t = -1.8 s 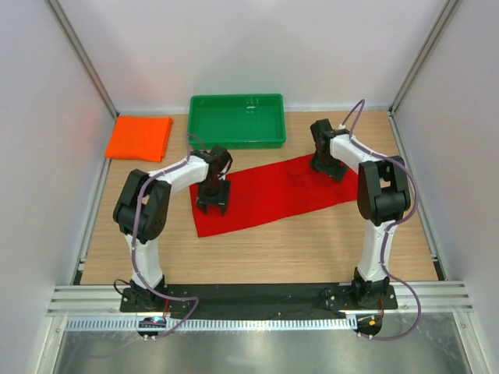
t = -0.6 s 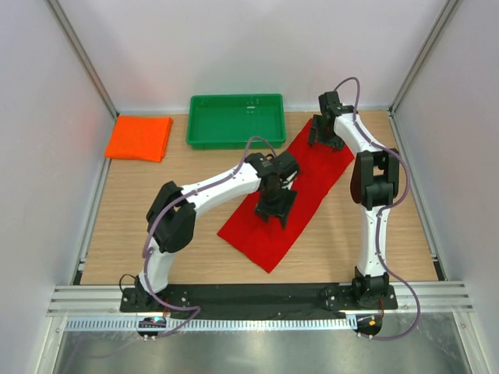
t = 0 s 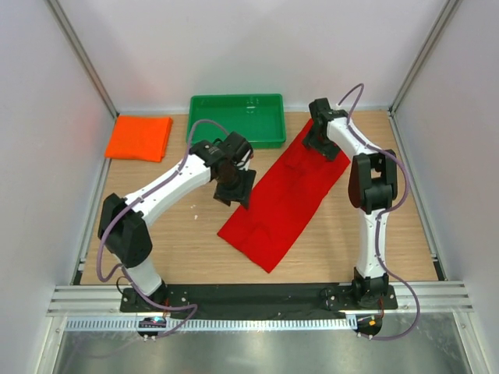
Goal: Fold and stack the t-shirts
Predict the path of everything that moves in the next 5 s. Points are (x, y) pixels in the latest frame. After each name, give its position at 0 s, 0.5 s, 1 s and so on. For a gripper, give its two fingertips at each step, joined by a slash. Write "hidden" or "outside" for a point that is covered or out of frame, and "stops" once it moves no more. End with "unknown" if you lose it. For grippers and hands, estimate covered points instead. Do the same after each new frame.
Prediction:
red t-shirt: (286, 196) (289, 191) (294, 189) (298, 195) (302, 200) (305, 205) stops
robot's left gripper: (232, 204)/(248, 207) (221, 208)/(236, 211) (224, 206)/(238, 208) (221, 204)/(235, 205) (215, 207)/(230, 209) (220, 211)/(235, 212) (229, 232)/(243, 231) (236, 250)/(248, 250) (240, 259)/(252, 258) (246, 260)/(257, 259) (251, 257)/(259, 256)
robot's right gripper: (311, 150)/(328, 161) (313, 148)/(331, 152) (319, 139)/(341, 146) (278, 167)/(298, 176) (278, 196)/(299, 202) (290, 217)/(313, 217) (290, 205)/(314, 209) (308, 253)/(326, 261) (309, 270)/(326, 278) (309, 276)/(324, 284) (308, 276)/(320, 284)

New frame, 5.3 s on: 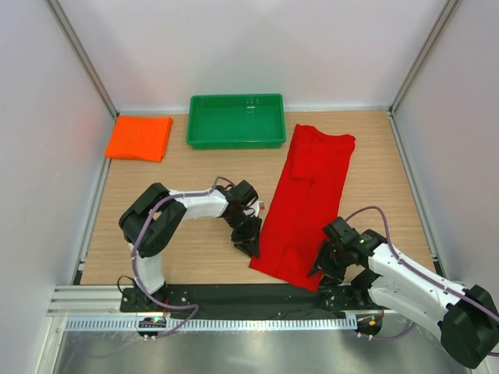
red t-shirt: (306, 206) (307, 202) (313, 187) (313, 177) stops
robot's left gripper: (254, 257)/(259, 256) (256, 257)/(256, 257) (282, 211)/(282, 211) (289, 187)/(289, 187) (288, 176)/(288, 176) (280, 174)/(286, 171) (241, 192)/(250, 191) (228, 217)/(237, 217) (229, 216)/(238, 215) (242, 206)/(251, 205) (272, 196)/(278, 195)
robot's right gripper: (309, 277)/(320, 284) (312, 274)/(312, 274) (322, 239)/(322, 239) (335, 202)/(335, 202) (335, 197)/(335, 197) (336, 184)/(347, 190) (291, 203)/(305, 207) (296, 201)/(308, 204) (307, 178)/(319, 181) (311, 160)/(325, 163) (316, 209)/(329, 213)

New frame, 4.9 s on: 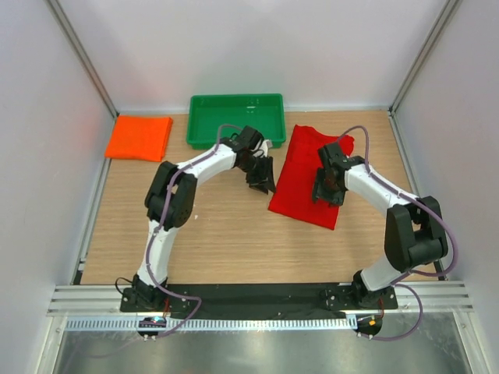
red t-shirt: (313, 177) (309, 180) (302, 191) (300, 193) (300, 193) (297, 217) (272, 216) (259, 214) (253, 213) stops
robot's left gripper: (270, 193)/(276, 192) (269, 204)/(275, 204) (242, 237)/(248, 237) (237, 232)/(246, 233) (229, 214)/(238, 215) (210, 215)/(220, 214) (206, 213)/(216, 212) (203, 216)/(213, 214) (216, 231)/(224, 229) (246, 210)/(247, 209) (242, 210)/(243, 209)
robot's right gripper: (316, 202)/(329, 205) (311, 220)/(324, 223) (300, 240)/(313, 243) (298, 230)/(314, 234) (286, 207)/(305, 210) (288, 239)/(308, 239) (258, 238)/(277, 233) (243, 231)/(264, 229) (286, 234)/(300, 236) (259, 215)/(259, 215) (276, 205)/(276, 205)

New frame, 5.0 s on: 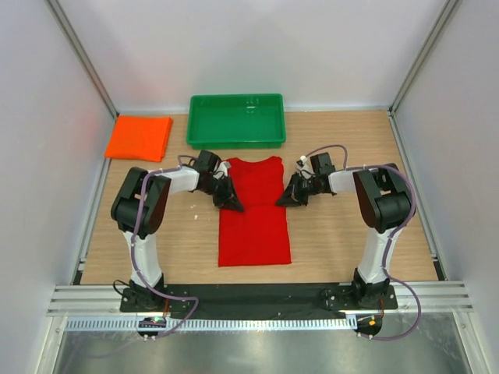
robot's left gripper: (242, 210)/(243, 209) (234, 200)/(238, 198) (227, 213)/(230, 212) (215, 212)/(226, 208) (205, 241)/(221, 235) (206, 267)/(218, 258) (210, 271)/(221, 260) (212, 270)/(222, 259) (216, 264)/(224, 256) (220, 259)/(223, 257) (217, 261)/(218, 260)
robot's right gripper: (276, 206)/(276, 206) (281, 190)/(281, 190) (281, 216)/(281, 216) (288, 213)/(295, 216) (287, 253)/(302, 257) (285, 258)/(294, 265) (284, 259)/(293, 265) (284, 262)/(294, 268) (282, 261)/(291, 268) (280, 260)/(287, 266) (285, 268)/(285, 268)

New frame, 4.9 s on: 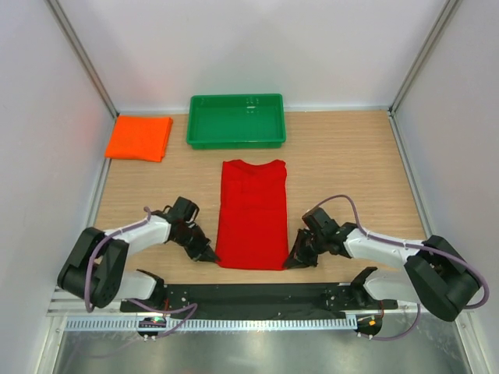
red t-shirt: (253, 217) (252, 225) (252, 221) (251, 205) (250, 194) (251, 189) (251, 186) (251, 182) (252, 180) (250, 188) (250, 205)
robot's left gripper: (218, 260)/(218, 260) (217, 274)/(217, 274) (218, 261)/(218, 261) (220, 209)/(220, 209) (222, 180)/(222, 180) (225, 168)/(225, 168) (227, 164)/(227, 164) (222, 162)/(230, 155) (220, 160)/(227, 156) (227, 194)/(234, 191) (222, 207)/(230, 204)
robot's right gripper: (285, 267)/(285, 267) (284, 283)/(284, 283) (286, 255)/(286, 255) (285, 215)/(285, 215) (280, 186)/(280, 186) (280, 174)/(280, 174) (278, 170)/(278, 170) (279, 165)/(287, 170) (252, 172)/(264, 174) (260, 199)/(271, 199) (269, 206)/(279, 206)

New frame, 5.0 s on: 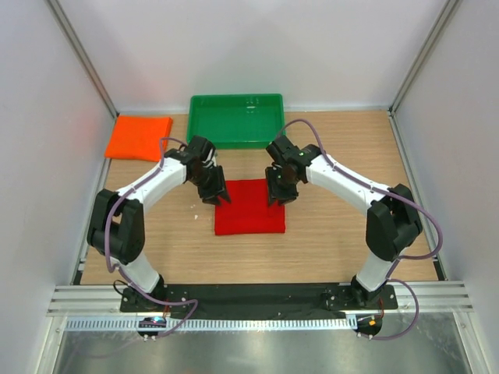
robot's left gripper: (222, 204)/(230, 201) (222, 209)/(229, 206) (229, 207)/(235, 204) (227, 213)/(233, 210) (222, 203)/(232, 198) (212, 199)/(230, 192) (202, 192)/(220, 184) (177, 196)/(195, 185) (165, 211)/(181, 195) (158, 220)/(172, 202) (158, 223)/(172, 204)
robot's right gripper: (269, 206)/(277, 205) (283, 234)/(283, 234) (266, 197)/(266, 197) (277, 228)/(277, 228) (266, 186)/(266, 186) (285, 199)/(285, 199) (274, 182)/(286, 183) (236, 221)/(253, 210) (229, 242)/(239, 216) (230, 246)/(234, 224) (233, 234)/(237, 221)

